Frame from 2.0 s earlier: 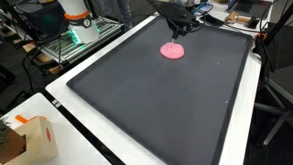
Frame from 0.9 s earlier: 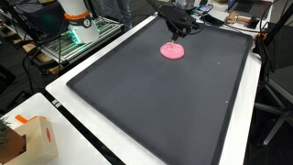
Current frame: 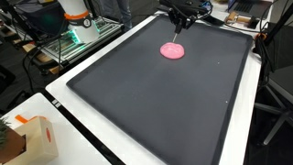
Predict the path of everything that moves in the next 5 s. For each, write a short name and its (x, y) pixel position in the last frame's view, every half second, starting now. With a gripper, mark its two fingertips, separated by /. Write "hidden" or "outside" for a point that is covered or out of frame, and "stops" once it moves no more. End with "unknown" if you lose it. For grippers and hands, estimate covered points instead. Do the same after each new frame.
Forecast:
thin wooden stick: (176, 36) (181, 25) (184, 14) (185, 7) (184, 5) (182, 4) (182, 9) (180, 22) (174, 46) (171, 53) hidden
gripper: (179, 33)/(177, 32) (184, 21)/(182, 20) (188, 9)/(185, 8) (190, 2)/(188, 1) outside outside (186, 4)/(184, 2) (180, 23)/(179, 20) (173, 38)/(172, 35) (171, 44)/(171, 41) (172, 47)/(172, 44)

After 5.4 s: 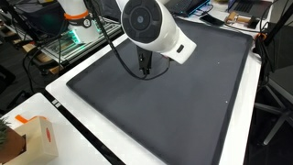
thin wooden stick: hidden hidden (185, 47) (188, 38) (186, 32) (188, 31) (186, 31) (184, 32) (182, 32) (178, 32) (177, 33)
gripper: (174, 48)/(173, 45) (178, 45)/(178, 42) (182, 41)/(182, 38) (185, 37)/(185, 34) (188, 33)/(187, 30) (191, 30)/(190, 28) (191, 30)/(190, 28) (190, 31)/(189, 29) (185, 27)/(184, 27) (182, 28)/(181, 28) (182, 30)/(181, 30)

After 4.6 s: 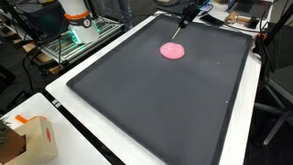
thin wooden stick: (177, 32) (177, 34) (177, 34) (178, 35) (179, 35) (182, 34) (183, 33) (182, 29) (181, 25) (180, 20) (179, 14)
gripper: (182, 28)/(181, 28) (182, 30)/(180, 30) (182, 31)/(181, 31) (182, 31)/(181, 31) (184, 31)/(183, 31) (187, 30)/(186, 29) (188, 28)/(186, 28) (186, 25)/(185, 24) (186, 20)/(185, 20) (184, 12)/(183, 11) (183, 3)/(182, 2)

